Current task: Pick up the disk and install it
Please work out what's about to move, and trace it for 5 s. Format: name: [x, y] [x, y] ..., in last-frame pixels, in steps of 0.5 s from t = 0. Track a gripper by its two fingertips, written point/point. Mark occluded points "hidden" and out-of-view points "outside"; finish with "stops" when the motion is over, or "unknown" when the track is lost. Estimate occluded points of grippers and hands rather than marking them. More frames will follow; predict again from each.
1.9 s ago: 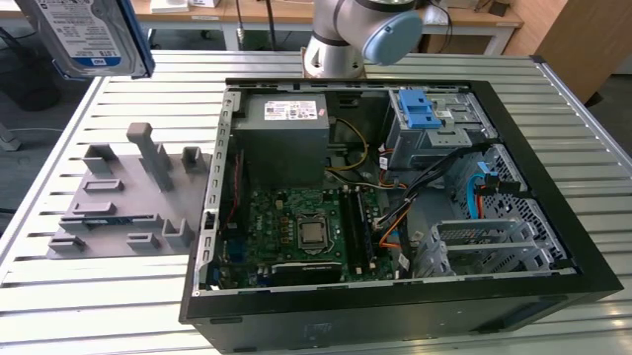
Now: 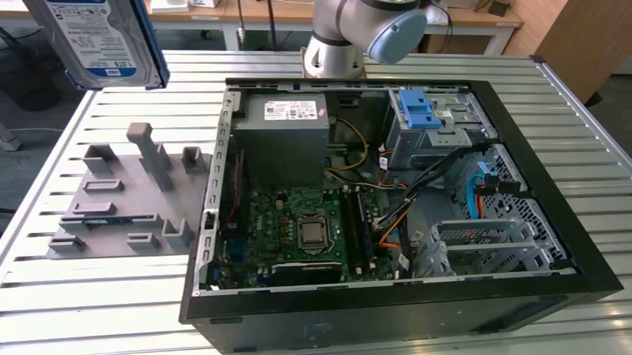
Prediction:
hard disk in blue caddy: [99, 24] [106, 25] [113, 26] [120, 28] [127, 29] [136, 30] [147, 31] [158, 32] [162, 32] [167, 33] [174, 34]
gripper: outside outside outside outside/[62, 1] outside/[71, 2] outside/[84, 3] outside/[97, 4] outside/[111, 4] outside/[118, 5] outside/[119, 6] outside/[123, 8]

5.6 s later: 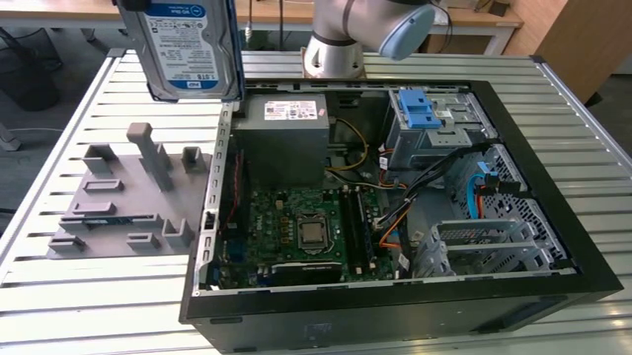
hard disk in blue caddy: [182, 35] [197, 36] [211, 37] [226, 38] [236, 39] [245, 39] [254, 39] stops
gripper: outside/[136, 9] outside/[150, 11] outside/[167, 12] [190, 1]/[184, 13] [207, 2]/[203, 14] [221, 2]/[218, 15] stops

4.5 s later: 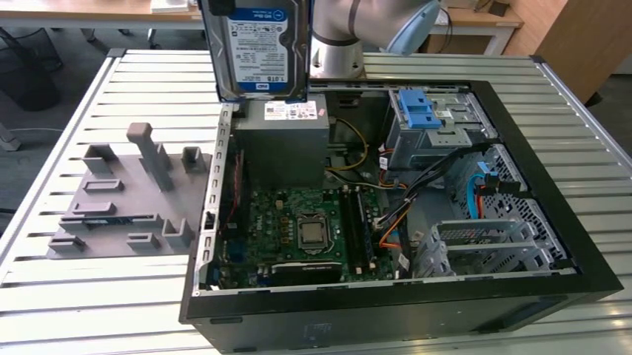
hard disk in blue caddy: [257, 37] [257, 41] [262, 44] [272, 45] [280, 47] [288, 48] [297, 50] [301, 53] [307, 55] [321, 56] [340, 57]
gripper: [225, 0]/[222, 14] [225, 4]/[222, 17] [226, 8]/[222, 22] [238, 9]/[235, 23] [258, 10]/[257, 24] [266, 10]/[264, 24] [268, 12]/[267, 26] [269, 18]/[268, 32] [273, 22]/[272, 36] [286, 22]/[286, 37] [306, 23]/[306, 37]

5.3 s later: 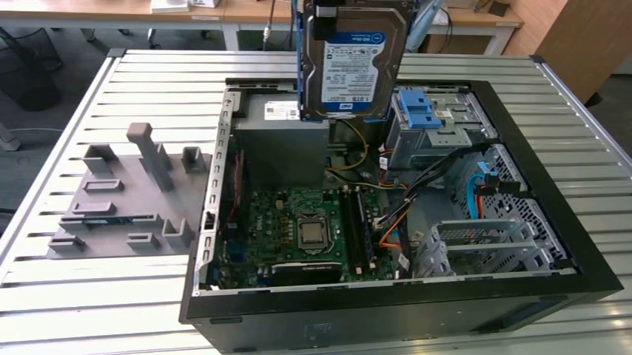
hard disk in blue caddy: [353, 57] [357, 59] [358, 61] [358, 63] [358, 63] [359, 64] [361, 70] [362, 76] [366, 81] [372, 85] [379, 90]
gripper: [318, 23]/[319, 38] [326, 25]/[327, 39] [325, 28]/[327, 43] [325, 30]/[327, 45] [325, 30]/[327, 45] [325, 30]/[327, 45] [326, 32]/[327, 47] [327, 39]/[329, 55] [328, 48]/[330, 65] [330, 56]/[332, 74] [335, 59]/[337, 77]

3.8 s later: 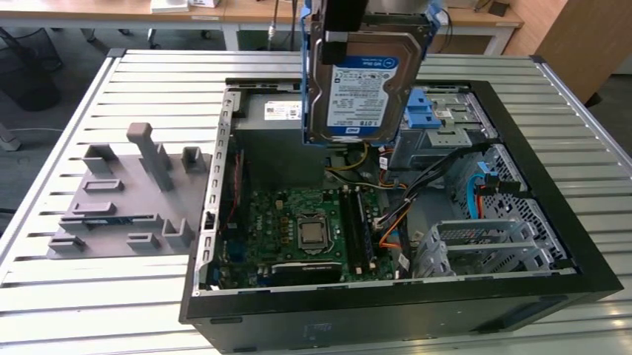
hard disk in blue caddy: [363, 79] [370, 84] [376, 88] [382, 93] [389, 98] [392, 108] [396, 120] [399, 132] [403, 142] [413, 149] [423, 155]
gripper: [328, 44]/[329, 61] [329, 53]/[331, 71] [331, 59]/[333, 77] [345, 60]/[347, 78] [355, 62]/[359, 80] [357, 69]/[360, 88] [359, 84]/[362, 104] [361, 99]/[365, 121] [364, 107]/[368, 129] [376, 114]/[381, 136] [385, 123]/[391, 146]

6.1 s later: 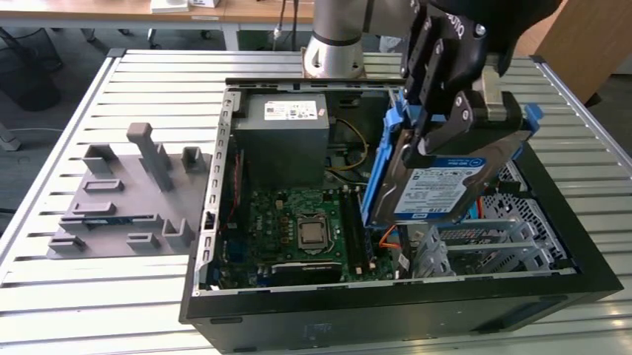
hard disk in blue caddy: [444, 170] [460, 170] [472, 171] [481, 171] [482, 174] [486, 176] [491, 179] [496, 182] [504, 183] [513, 183] [523, 183]
gripper: [405, 138]/[412, 162] [422, 139]/[430, 163] [438, 140]/[446, 164] [444, 140]/[453, 164] [445, 141]/[454, 165] [448, 148]/[457, 173] [450, 150]/[460, 175] [457, 152]/[467, 177] [468, 153]/[479, 177] [477, 153]/[489, 177] [486, 153]/[498, 178]

